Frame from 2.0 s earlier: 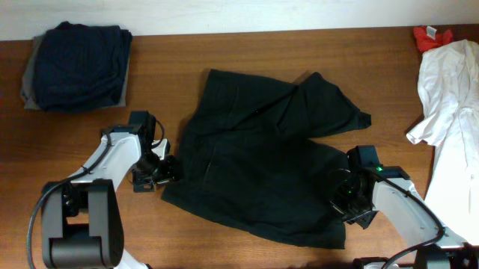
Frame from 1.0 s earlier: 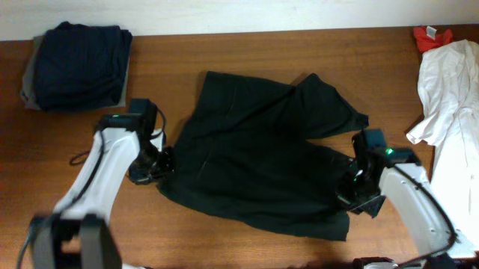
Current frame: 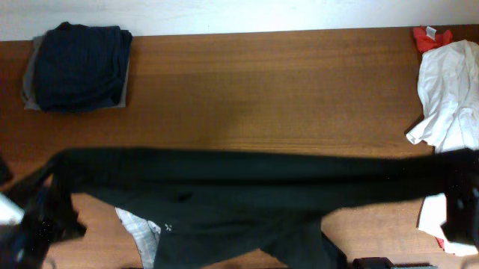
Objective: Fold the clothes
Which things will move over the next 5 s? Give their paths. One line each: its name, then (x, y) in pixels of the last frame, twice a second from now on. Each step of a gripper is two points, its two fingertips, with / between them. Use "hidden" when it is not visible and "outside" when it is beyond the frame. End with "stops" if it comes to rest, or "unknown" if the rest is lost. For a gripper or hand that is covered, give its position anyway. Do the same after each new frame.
dark green shorts: (247, 199) (266, 138) (273, 151) (273, 151) (273, 151) (273, 151) (273, 151) (232, 151) (203, 155) stops
robot's left gripper: (61, 155)/(61, 155) (122, 72)/(145, 63) (116, 102)/(156, 88) (120, 130)/(162, 119) (164, 161)/(199, 157) (167, 150)/(199, 151) (172, 159)/(195, 160) (145, 146)/(145, 146) (115, 148)/(115, 148) stops
robot's right gripper: (447, 160)/(449, 161) (368, 69)/(389, 78) (347, 85)/(388, 100) (339, 157)/(383, 168) (313, 203)/(350, 214) (313, 202)/(349, 213) (313, 202)/(349, 213) (312, 199)/(348, 209) (269, 200)/(299, 204) (250, 198)/(273, 200) (250, 200)/(270, 199)

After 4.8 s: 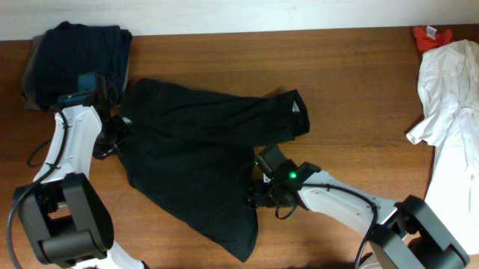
dark green shorts: (203, 155) (210, 154) (216, 154) (214, 156) (213, 155) (212, 155) (229, 162) (235, 160) stops
robot's left gripper: (115, 150)/(116, 149) (115, 150)/(116, 149) (116, 153)/(117, 152) (110, 165)/(130, 152) (109, 166)/(132, 150) (108, 167)/(133, 150) (108, 167)/(133, 151) (139, 169)/(162, 158) (141, 180)/(168, 171) (155, 214)/(180, 203) (144, 226)/(168, 209)
robot's right gripper: (248, 200)/(271, 199) (253, 197)/(260, 196) (304, 195)/(304, 195) (312, 186)/(349, 194) (255, 232)/(292, 234) (242, 237)/(277, 242) (305, 236)/(306, 236) (320, 206)/(324, 207) (318, 203)/(323, 205) stops

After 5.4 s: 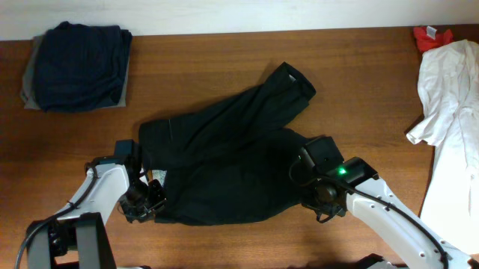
dark green shorts: (235, 159) (242, 157) (253, 153) (172, 224) (131, 191) (126, 192) (124, 191) (124, 191) (124, 190) (142, 173) (190, 147)
robot's left gripper: (155, 217)/(162, 212) (153, 205)/(153, 205) (107, 148)/(107, 148) (25, 158)/(25, 158) (90, 81)/(90, 81) (55, 87)/(55, 87) (52, 88)/(52, 88) (53, 88)/(53, 88) (53, 88)/(53, 88) (53, 88)/(53, 88) (63, 87)/(63, 87)
robot's right gripper: (313, 201)/(318, 203) (314, 196)/(319, 197) (369, 133)/(378, 135) (429, 124)/(446, 127) (320, 96)/(350, 97) (244, 146)/(263, 141) (190, 210)/(206, 196) (184, 215)/(201, 202) (182, 221)/(198, 207) (204, 202)/(204, 202) (293, 143)/(293, 143)

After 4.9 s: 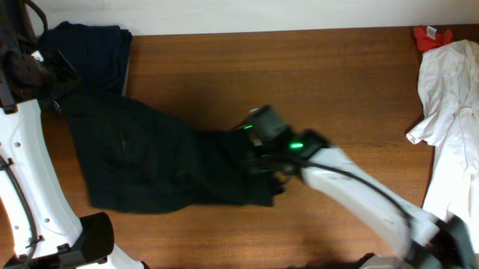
dark green shorts: (159, 158) (234, 146) (251, 156) (248, 163) (247, 164) (245, 159) (230, 156) (226, 134) (243, 104) (264, 101) (234, 145)
robot's left gripper: (57, 87)/(57, 87) (94, 82)/(94, 82) (127, 114)/(127, 114) (128, 116)/(128, 116) (128, 115)/(128, 115) (128, 115)/(128, 115) (79, 107)/(79, 107) (39, 113)/(39, 113) outside (44, 44)/(44, 44) (127, 109)/(127, 109)
robot's right gripper: (259, 155)/(259, 155) (346, 145)/(346, 145) (319, 144)/(358, 152) (295, 141)/(329, 144) (293, 146)/(305, 146) (304, 131)/(304, 131) (369, 113)/(369, 113) (415, 108)/(415, 108) (375, 16)/(376, 16) (461, 76)/(461, 76) (360, 104)/(360, 104)

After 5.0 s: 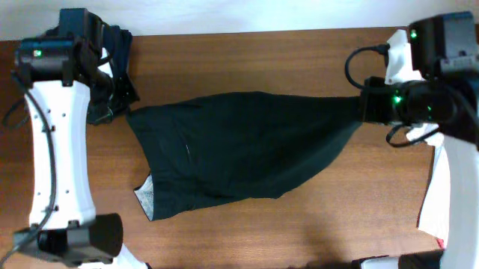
dark green shorts: (232, 148) (247, 156) (243, 177) (253, 167) (247, 176) (231, 135) stops
robot's left gripper: (126, 109)/(126, 109) (98, 145)/(98, 145) (117, 165)/(117, 165) (39, 173)/(39, 173) (8, 71)/(8, 71) (91, 48)/(110, 39) (91, 85)/(129, 70) (114, 119)/(148, 107) (133, 96)/(160, 86) (160, 96)/(186, 90) (169, 94)/(174, 93)
robot's right gripper: (361, 105)/(362, 105) (379, 135)/(380, 135) (370, 146)/(370, 146) (422, 150)/(422, 150) (474, 81)/(474, 81) (319, 30)/(356, 38) (319, 67)/(360, 74) (290, 110)/(328, 111) (302, 74)/(340, 77) (312, 67)/(348, 68) (321, 62)/(355, 63)

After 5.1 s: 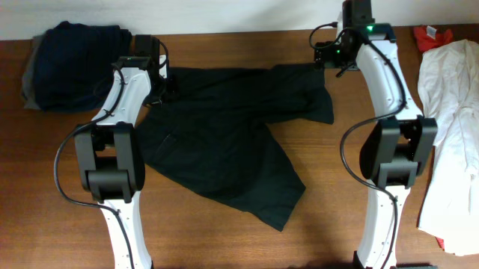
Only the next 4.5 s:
robot's left gripper: (169, 97)/(174, 95) (168, 97)/(174, 96) (168, 97)/(174, 96) (156, 105)/(186, 99) (148, 104)/(184, 95) (185, 141)/(218, 138) (185, 151)/(218, 148) stops
robot's right gripper: (318, 62)/(351, 63) (307, 71)/(334, 72) (310, 73)/(328, 74) (316, 97)/(342, 101) (297, 140)/(330, 141) (288, 187)/(320, 193) (280, 190)/(305, 200) (297, 177)/(301, 179) (319, 176)/(332, 179) (305, 150)/(332, 154)

